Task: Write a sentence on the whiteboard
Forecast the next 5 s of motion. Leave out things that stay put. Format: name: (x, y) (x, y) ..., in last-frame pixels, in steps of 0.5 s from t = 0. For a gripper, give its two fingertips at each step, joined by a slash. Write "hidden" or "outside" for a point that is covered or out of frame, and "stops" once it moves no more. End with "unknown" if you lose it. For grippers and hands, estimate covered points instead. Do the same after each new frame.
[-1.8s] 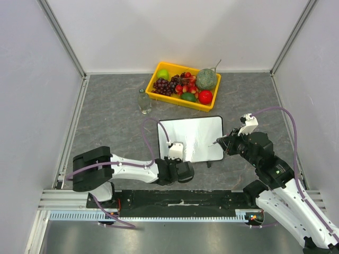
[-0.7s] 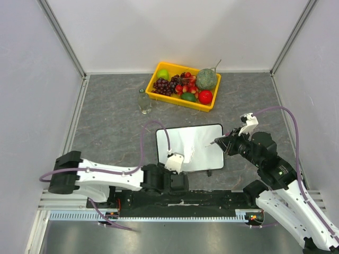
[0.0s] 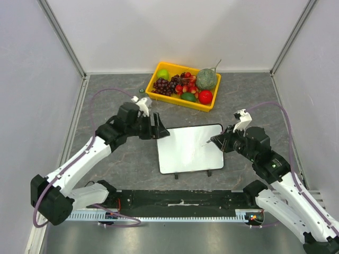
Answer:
marker with magenta cap: (213, 139) (208, 135) (203, 132) (204, 134) (204, 133) (204, 134) (203, 133) (202, 132) (203, 131) (207, 130) (210, 129)
robot's left gripper: (157, 134)/(169, 134) (152, 132)/(161, 131) (150, 141)/(159, 139) (151, 142)/(160, 140) (149, 142)/(158, 141) (132, 129)/(145, 129) (118, 129)/(133, 129) (110, 124)/(127, 123) (110, 122)/(126, 121) stops
robot's right gripper: (212, 138)/(213, 138) (206, 127)/(207, 127) (201, 132)/(202, 131) (201, 133)/(202, 132) (202, 135)/(203, 134) (202, 134)/(203, 133) (200, 133)/(201, 132) (200, 132)/(201, 131) (201, 131)/(202, 130) (204, 129)/(205, 129) (207, 129)/(209, 128)

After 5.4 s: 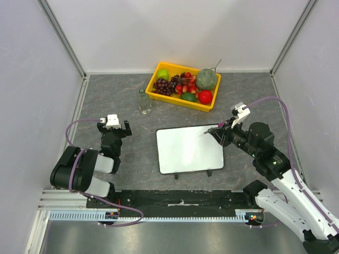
marker with magenta cap: (212, 130) (213, 131) (216, 130) (218, 130) (219, 130) (221, 130) (222, 130) (221, 130) (219, 130) (205, 126) (201, 124)
robot's right gripper: (210, 129)/(211, 128) (211, 130)/(212, 129) (213, 129)/(215, 128) (214, 129)/(216, 128) (216, 129)/(217, 128) (218, 129)/(220, 128) (218, 129)/(220, 128) (218, 129)/(220, 129) (216, 129)/(217, 128) (202, 125)/(203, 125) (199, 124)/(200, 123)

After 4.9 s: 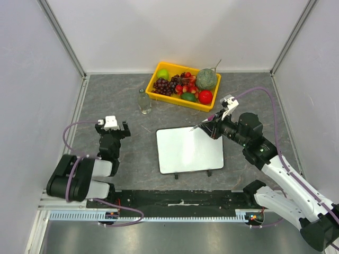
marker with magenta cap: (201, 124) (201, 124) (193, 128) (188, 130) (186, 131) (183, 134) (180, 137) (179, 138) (178, 137) (178, 136) (179, 132)
robot's left gripper: (107, 122)/(124, 120) (122, 114)/(137, 111) (150, 133)/(157, 134) (148, 130)/(155, 130) (155, 134)/(160, 136) (159, 139)/(162, 142) (161, 143)/(161, 144) stops
robot's right gripper: (199, 124)/(200, 123) (198, 123)/(199, 123) (192, 127)/(193, 126) (184, 130)/(185, 129) (182, 131)/(183, 130) (180, 135)/(181, 134) (177, 138)/(178, 137) (175, 138)/(176, 137) (175, 138)/(176, 137) (175, 137)/(176, 136) (176, 132)/(177, 131)

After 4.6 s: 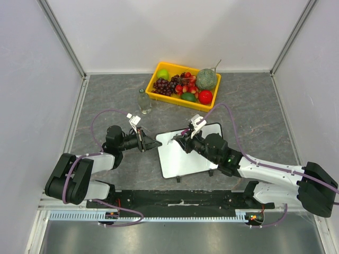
marker with magenta cap: (178, 136) (179, 131) (179, 130) (181, 135) (182, 135) (182, 132) (183, 130) (185, 131) (188, 135) stops
robot's right gripper: (175, 135)/(176, 134) (176, 130)/(177, 129) (176, 129)/(177, 128) (178, 134)/(179, 133) (178, 135)/(180, 134) (179, 131)/(181, 130) (180, 129)/(182, 128) (182, 132)/(184, 131) (184, 136)/(185, 135) (185, 134)/(186, 133) (185, 132)/(186, 131)

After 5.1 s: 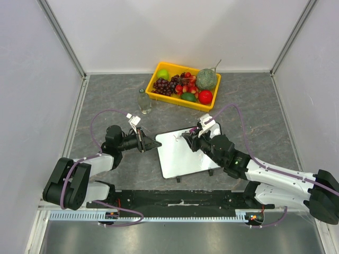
marker with magenta cap: (187, 133) (188, 135) (190, 134) (189, 133) (189, 133) (192, 131) (192, 131) (192, 132) stops

